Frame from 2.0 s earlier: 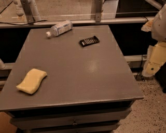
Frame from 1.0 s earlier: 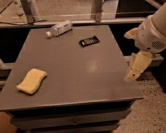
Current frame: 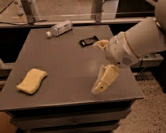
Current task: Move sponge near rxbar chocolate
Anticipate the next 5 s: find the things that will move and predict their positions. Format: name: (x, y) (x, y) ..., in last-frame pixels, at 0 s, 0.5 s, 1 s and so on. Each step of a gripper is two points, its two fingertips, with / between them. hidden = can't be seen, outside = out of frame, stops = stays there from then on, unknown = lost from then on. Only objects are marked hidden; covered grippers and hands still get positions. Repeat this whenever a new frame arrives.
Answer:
yellow sponge: (32, 81) (32, 81) (32, 81) (32, 81) (32, 81) (32, 81) (32, 81) (32, 81) (32, 82) (35, 82) (50, 78)
robot gripper: (94, 92)/(94, 45) (93, 92)/(93, 45) (81, 95)/(84, 50) (66, 98)/(71, 55) (51, 97)/(61, 58) (39, 97)/(53, 60) (30, 100)/(47, 64) (25, 97)/(41, 69) (28, 93)/(40, 71) (33, 89)/(42, 72) (48, 84)/(57, 68)

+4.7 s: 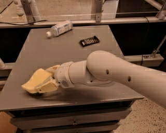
yellow sponge: (38, 81) (55, 76) (68, 70) (79, 64) (89, 58) (104, 51) (110, 47) (111, 45) (110, 43) (109, 43) (107, 43)
robot gripper: (36, 88)/(45, 71) (54, 82)/(62, 66) (66, 76)/(75, 61) (76, 70)/(85, 56) (86, 64)/(96, 52) (100, 55)/(110, 46) (106, 50)/(115, 43) (108, 47)/(116, 41) (108, 45)/(115, 40) (106, 44)/(113, 39) (105, 44)/(112, 39)

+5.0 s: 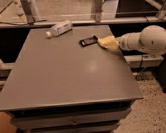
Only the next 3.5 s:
robot gripper: (105, 44)/(112, 39) (105, 44)/(112, 39) (104, 45)/(112, 38) (102, 45)/(113, 36) (97, 46)/(115, 35) (97, 46)/(117, 33) (100, 47)/(121, 31) (102, 49)/(125, 30)

